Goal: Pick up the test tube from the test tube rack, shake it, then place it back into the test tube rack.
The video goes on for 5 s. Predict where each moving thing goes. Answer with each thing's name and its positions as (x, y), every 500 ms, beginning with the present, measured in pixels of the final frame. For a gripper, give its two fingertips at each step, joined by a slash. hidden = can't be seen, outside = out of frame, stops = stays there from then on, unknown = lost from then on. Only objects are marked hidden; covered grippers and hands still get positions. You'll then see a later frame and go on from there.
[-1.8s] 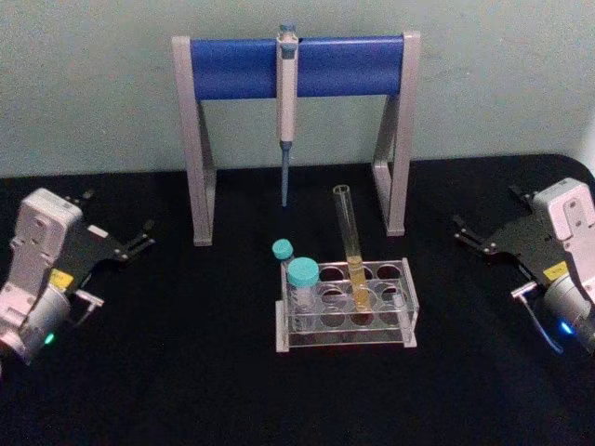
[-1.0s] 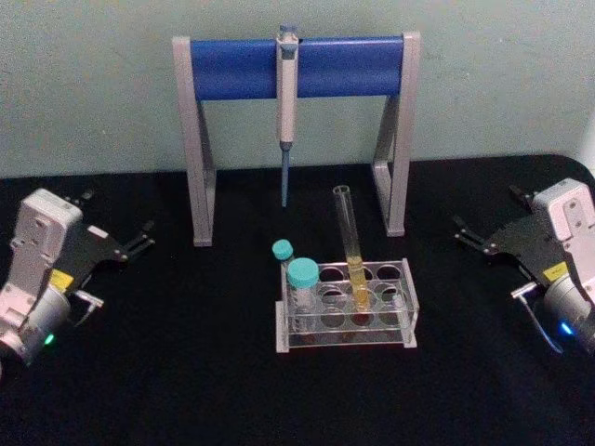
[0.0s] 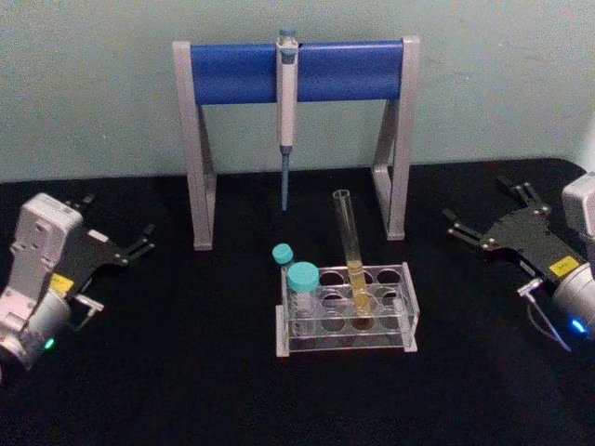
glass test tube with yellow liquid: (352, 252) (352, 252) (352, 252) (352, 252) (352, 252) (352, 252) (352, 252) (354, 250) (359, 234) (367, 198) (376, 161)
robot's right gripper: (454, 217)/(506, 185) (394, 240)/(436, 199) (349, 248)/(386, 207) (332, 246)/(369, 207) (328, 244)/(364, 207) (328, 244)/(364, 207) (332, 239)/(359, 210) (341, 230)/(352, 219) (343, 229)/(352, 220) (349, 211)/(358, 202) (371, 138)/(381, 130)

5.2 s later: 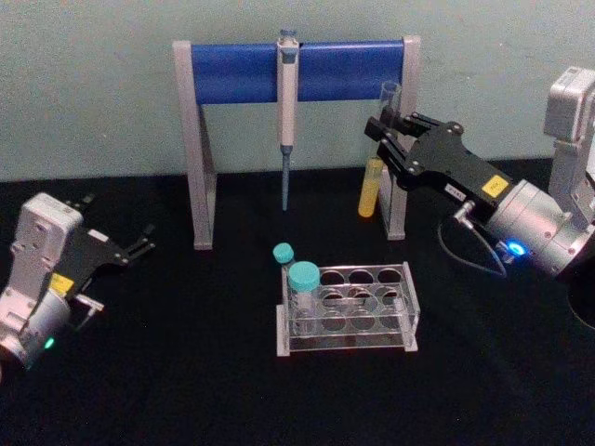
glass test tube with yellow liquid: (378, 151) (376, 147) (378, 148) (392, 152) (406, 156) (375, 152) (389, 171) (406, 158) (373, 135) (368, 177) (393, 179)
robot's right gripper: (374, 127)/(385, 118) (374, 124)/(385, 115) (365, 126)/(376, 116) (371, 165)/(378, 154) (396, 147)/(406, 135) (372, 125)/(382, 116) (376, 159)/(383, 151) (399, 142)/(408, 131) (375, 111)/(385, 103) (365, 144)/(372, 136) (390, 170)/(398, 159)

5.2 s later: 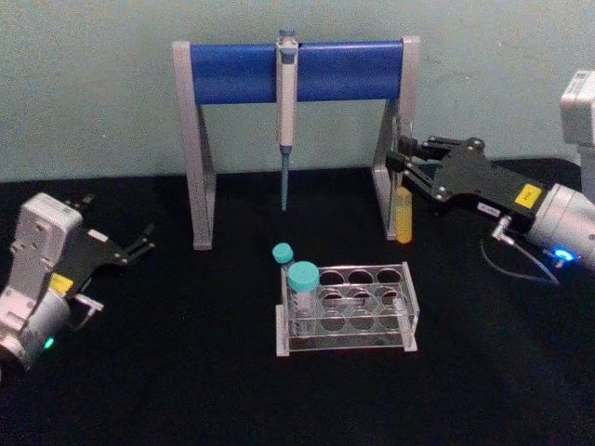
glass test tube with yellow liquid: (403, 179) (387, 152) (378, 158) (377, 169) (375, 178) (369, 196) (364, 217) (360, 234) (357, 246) (356, 254) (355, 256)
robot's right gripper: (395, 161)/(403, 150) (385, 119)/(396, 110) (372, 135)/(379, 127) (374, 150)/(382, 141) (373, 154)/(381, 144) (364, 177)/(372, 167) (357, 196)/(364, 186) (353, 215)/(360, 205) (348, 228)/(355, 218) (347, 234)/(353, 224) (346, 237)/(352, 227)

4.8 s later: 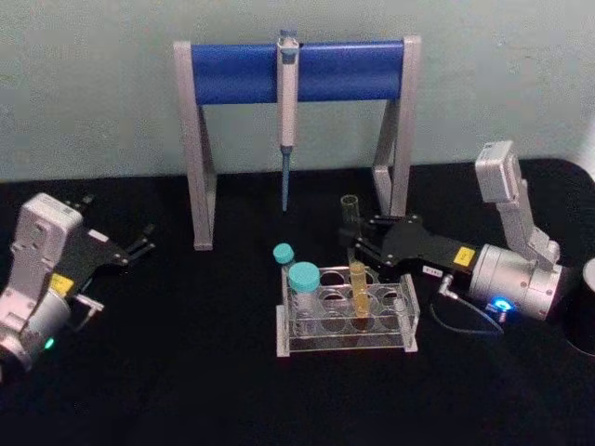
robot's right gripper: (345, 237)/(352, 227) (346, 237)/(353, 227) (344, 240)/(353, 228) (337, 249)/(358, 218) (334, 253)/(362, 213) (349, 215)/(380, 174) (414, 158)/(467, 131) (418, 222)/(470, 199) stops

